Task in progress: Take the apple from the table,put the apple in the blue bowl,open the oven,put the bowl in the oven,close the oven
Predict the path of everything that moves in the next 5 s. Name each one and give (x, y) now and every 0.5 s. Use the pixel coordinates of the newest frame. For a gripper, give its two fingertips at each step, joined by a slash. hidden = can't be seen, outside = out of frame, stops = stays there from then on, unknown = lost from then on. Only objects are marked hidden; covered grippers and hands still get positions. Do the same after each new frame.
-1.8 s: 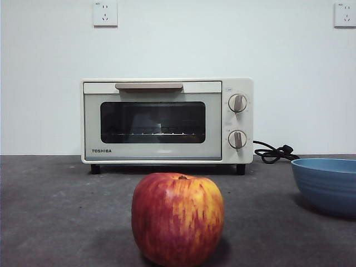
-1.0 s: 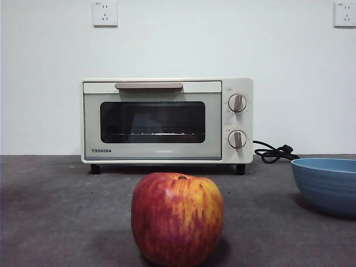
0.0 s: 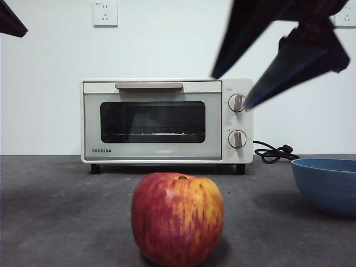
red-yellow apple: (178, 219) (178, 219) (181, 219) (207, 199) (311, 72) (340, 119) (342, 154) (341, 164) (338, 173) stops
left gripper: (22, 37)/(28, 31) (22, 37)/(28, 31) (22, 37)/(28, 31) (19, 40)/(25, 34) (14, 45)/(21, 38) (77, 21)/(80, 16) (122, 47)/(124, 43) (131, 69)/(133, 66) (137, 79)/(139, 77) (137, 81)/(139, 80) (137, 83)/(140, 81)
right gripper: (214, 77)/(247, 108) (144, 148)/(218, 167) (138, 207)/(218, 202) (169, 200)/(241, 182) (284, 78)/(342, 56) (319, 119)/(355, 109) (320, 162)/(355, 156) (319, 172)/(355, 167) (312, 169)/(355, 167) (309, 157)/(355, 155) (309, 103)/(355, 101)

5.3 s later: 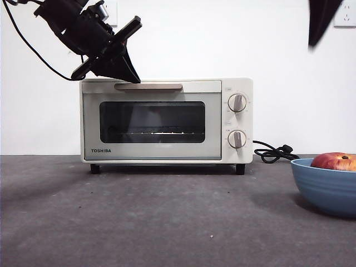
red-yellow apple: (338, 175) (338, 175) (338, 175) (338, 175) (338, 175) (338, 175) (338, 175) (338, 175) (338, 175) (320, 161) (224, 105)
blue bowl: (338, 187) (338, 187) (338, 187) (338, 187) (338, 187) (338, 187) (338, 187) (338, 187) (339, 186) (319, 171) (219, 112)
oven door with window: (152, 121) (150, 122) (146, 130) (144, 137) (143, 146) (142, 163) stops
left gripper: (139, 83)/(141, 82) (148, 92)/(150, 90) (141, 112)/(144, 110) (144, 131)/(147, 129) (142, 153)/(146, 151) (139, 153)/(144, 150) (120, 89)/(125, 86) (91, 2)/(96, 1) outside outside outside
right gripper: (311, 48)/(355, 47) outside outside outside outside outside outside outside outside outside (253, 113)/(255, 115)

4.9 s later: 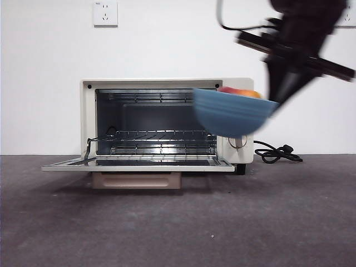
red-yellow apple: (239, 106) (170, 102) (178, 116) (175, 117) (170, 117) stops
blue bowl: (234, 113) (165, 107) (172, 121) (172, 122) (168, 123) stops
left gripper: outside outside outside outside outside outside outside outside (29, 122)/(33, 117) (41, 163)/(45, 159) (47, 186)/(50, 182)
right gripper: (268, 114)/(271, 116) (194, 109)/(197, 111) (197, 122)/(201, 123) (194, 120)/(211, 124) (190, 118)/(210, 122) (188, 108)/(208, 111) (185, 83)/(205, 86) outside outside outside outside

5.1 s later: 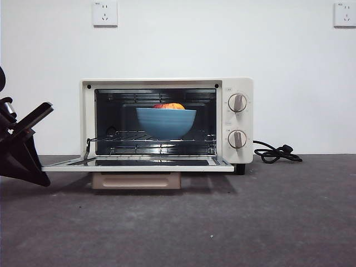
red-yellow apple: (169, 117) (172, 110) hidden hidden hidden hidden hidden hidden hidden hidden hidden
blue bowl: (166, 123) (168, 114) (169, 116) stops
oven door with window: (142, 164) (145, 141) (151, 123) (153, 121) stops
left gripper: (47, 187)/(51, 183) (69, 159)/(72, 157) (88, 104)/(89, 102) (89, 81)/(91, 80) (97, 62)/(99, 60) outside outside outside outside outside outside

